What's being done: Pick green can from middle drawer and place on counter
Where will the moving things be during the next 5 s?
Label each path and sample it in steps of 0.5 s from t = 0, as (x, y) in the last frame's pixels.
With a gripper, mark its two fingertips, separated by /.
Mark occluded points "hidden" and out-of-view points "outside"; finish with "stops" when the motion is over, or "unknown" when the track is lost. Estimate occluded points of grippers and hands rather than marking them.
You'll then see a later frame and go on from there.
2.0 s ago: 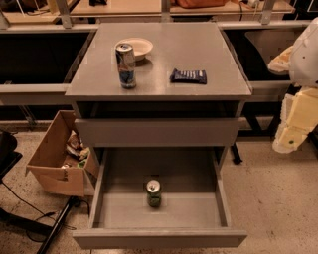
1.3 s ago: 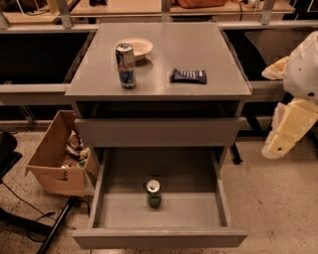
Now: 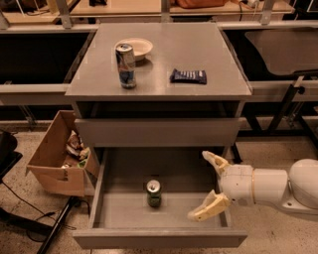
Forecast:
green can: (154, 193) (154, 193) (154, 193) (154, 193) (154, 193) (154, 193) (154, 193) (154, 192) (154, 194) (166, 198) (187, 196)
robot gripper: (204, 154)/(190, 216) (190, 161)/(178, 219) (175, 166)/(165, 216) (168, 164)/(159, 210) (164, 164)/(155, 206) (163, 168)/(154, 204) (154, 176)/(149, 197) (153, 178)/(149, 197) (152, 179)/(149, 198) (163, 180)/(162, 203) (182, 176)/(184, 202)

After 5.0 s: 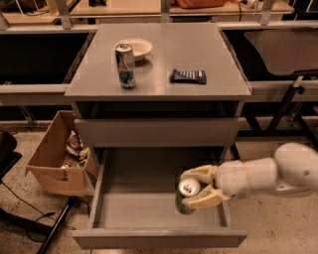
green can: (187, 196) (211, 150) (222, 98) (204, 68) (200, 54) (203, 41) (205, 16) (201, 18) (196, 32) (193, 39) (190, 47)
robot gripper: (182, 176)/(184, 202) (206, 126)/(207, 154) (218, 72)/(216, 93) (198, 45)/(195, 59) (194, 31)/(191, 44) (198, 20)/(195, 30) (201, 0)/(198, 2) (198, 4)/(195, 5) (192, 14)/(189, 18) (188, 23)/(185, 27) (184, 32)/(181, 36)

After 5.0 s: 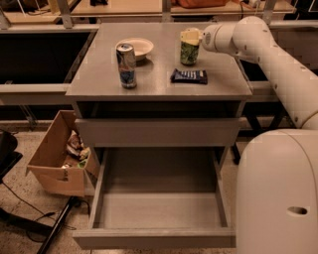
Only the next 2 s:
robot gripper: (184, 32)/(181, 36) (184, 32)/(180, 36) (187, 31)/(178, 36) (197, 30)/(183, 37) (219, 31)/(207, 39)

